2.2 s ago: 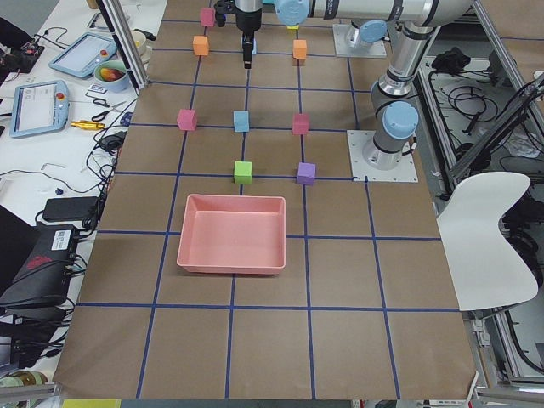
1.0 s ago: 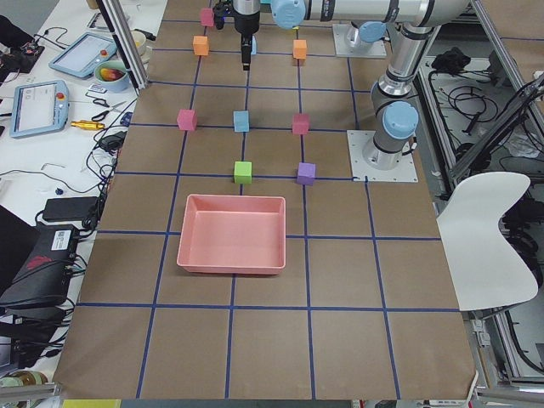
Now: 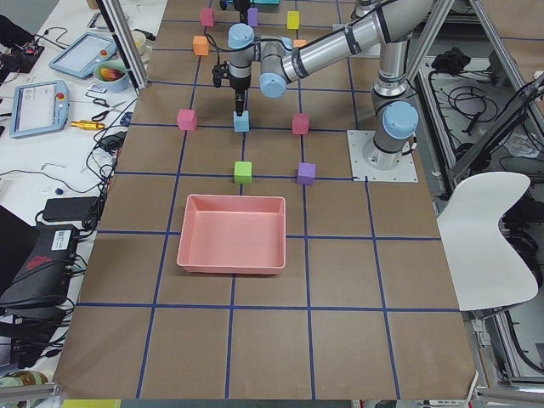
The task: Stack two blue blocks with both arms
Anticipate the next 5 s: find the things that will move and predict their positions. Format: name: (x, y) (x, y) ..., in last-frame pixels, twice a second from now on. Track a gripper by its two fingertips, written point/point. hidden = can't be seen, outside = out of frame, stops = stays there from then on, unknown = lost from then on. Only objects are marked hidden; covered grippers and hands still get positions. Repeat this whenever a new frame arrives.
light blue block: (241, 122) (241, 122) (241, 122) (241, 122) (241, 122) (241, 122) (237, 119) (231, 115) (225, 108) (219, 99) (214, 84)
light blue block: hidden hidden hidden (246, 43) (227, 42) (215, 64) (214, 74) (216, 79) stops
right gripper: (240, 116)/(241, 107) (240, 120)/(241, 110) (241, 124)/(242, 114) (241, 127)/(242, 117) (241, 127)/(242, 117) (241, 126)/(242, 117) (236, 123)/(237, 115) (231, 120)/(232, 112) (225, 113)/(226, 105) (219, 104)/(220, 96) (214, 89)/(215, 80)
left gripper: (244, 29)/(245, 21) (245, 35)/(245, 27) (245, 41)/(246, 33) (246, 47)/(246, 39) (226, 47)/(227, 39) (215, 69)/(215, 61) (214, 79)/(214, 70) (215, 83)/(216, 75) (215, 81)/(215, 72) (214, 77)/(215, 68) outside

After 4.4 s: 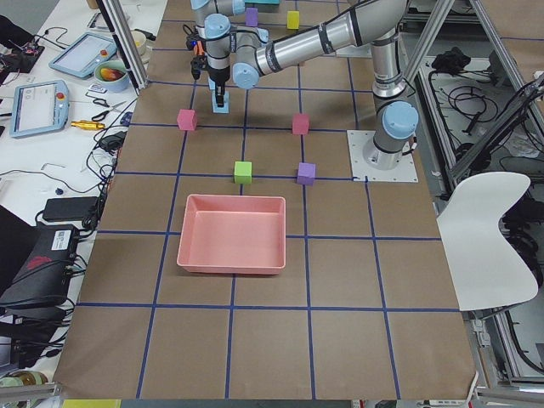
light blue block: (220, 102) (215, 87) (210, 72) (209, 65) (211, 66) stops
right gripper: (220, 107)/(221, 99) (215, 92)/(216, 84) (210, 77)/(211, 68) (208, 70)/(209, 62) (210, 72)/(211, 62) (212, 73)/(213, 63) (211, 71)/(212, 61) (206, 66)/(207, 56) (218, 61)/(219, 52) (244, 55)/(244, 47) (253, 56)/(253, 48)

